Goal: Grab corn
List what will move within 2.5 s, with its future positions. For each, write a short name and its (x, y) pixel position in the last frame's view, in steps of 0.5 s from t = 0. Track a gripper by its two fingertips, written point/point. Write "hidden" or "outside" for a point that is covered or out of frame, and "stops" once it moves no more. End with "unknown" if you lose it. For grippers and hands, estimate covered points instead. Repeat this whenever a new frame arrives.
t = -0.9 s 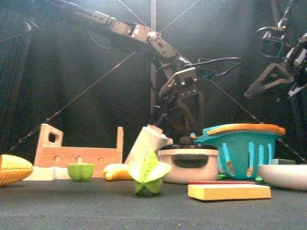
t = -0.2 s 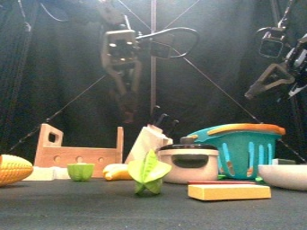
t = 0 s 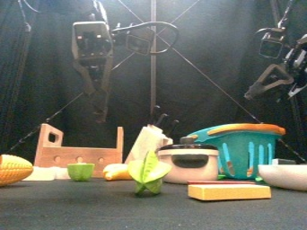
yellow toy corn: (5, 170) (5, 170) (5, 170) (5, 170) (14, 162) (36, 144)
left gripper: (97, 108)/(101, 121) (36, 122)/(42, 131) outside outside outside (15, 150)/(25, 148)

